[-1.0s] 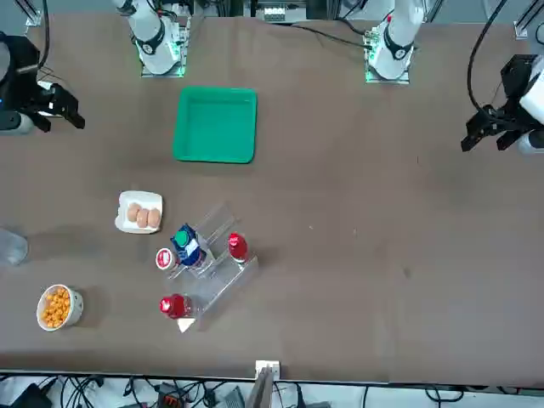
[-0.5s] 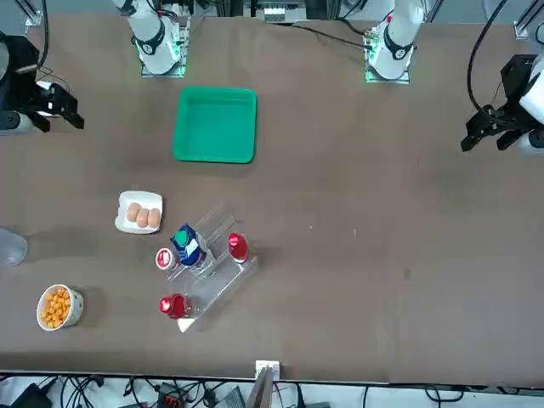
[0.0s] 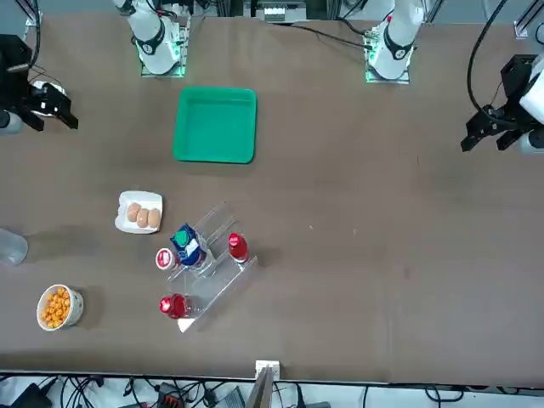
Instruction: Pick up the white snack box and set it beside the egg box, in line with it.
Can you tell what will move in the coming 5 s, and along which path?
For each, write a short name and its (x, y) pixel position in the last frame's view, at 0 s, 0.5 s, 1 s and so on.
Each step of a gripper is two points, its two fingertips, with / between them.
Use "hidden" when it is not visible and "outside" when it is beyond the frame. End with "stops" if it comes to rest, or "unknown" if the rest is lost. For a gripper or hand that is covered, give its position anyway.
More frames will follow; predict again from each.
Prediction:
white snack box: (47, 99) (47, 99) (47, 99) (47, 99) (47, 99) (47, 99) (47, 99) (47, 99) (46, 98) (46, 102) (50, 131)
left gripper: (76, 127)/(41, 130) (69, 100)/(36, 99) (43, 85)/(20, 84) (38, 92)/(19, 90) (54, 102)/(29, 96) (64, 105)/(28, 104) (70, 109)/(28, 109) (70, 110)/(29, 110) (65, 105)/(30, 103) (62, 108)/(37, 99) (67, 138)/(43, 131)

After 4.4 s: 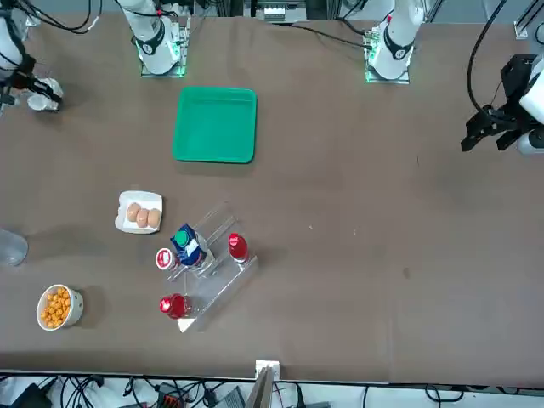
white snack box: (45, 94) (49, 124) (53, 154) (59, 181) (73, 201) (80, 211) stops
left gripper: (60, 100)/(36, 91) (65, 130)/(42, 123) (70, 160)/(48, 155) (78, 188)/(56, 184) (92, 209)/(70, 204) (100, 219)/(77, 214) (101, 218)/(78, 213) (105, 219)/(83, 214) (105, 220)/(82, 214) (100, 217)/(77, 210) (88, 204)/(67, 198)

